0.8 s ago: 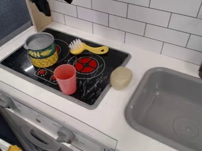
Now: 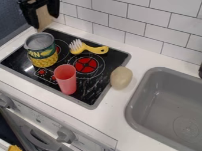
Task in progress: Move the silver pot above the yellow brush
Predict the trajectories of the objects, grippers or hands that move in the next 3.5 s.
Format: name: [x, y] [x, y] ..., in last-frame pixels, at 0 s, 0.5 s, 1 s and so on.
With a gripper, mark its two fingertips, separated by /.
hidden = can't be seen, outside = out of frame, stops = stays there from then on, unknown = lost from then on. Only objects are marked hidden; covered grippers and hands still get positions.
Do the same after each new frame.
corn can: [41, 50] [41, 50] [43, 51] [49, 53] [54, 56] [66, 59] [79, 63] [89, 65]
black robot gripper: [37, 28]/[56, 17] [18, 38]/[36, 28] [10, 46]/[28, 37] [20, 54]/[37, 42] [30, 61]/[45, 47] [43, 64]/[60, 50] [56, 66]/[74, 53] [66, 67]/[86, 55]

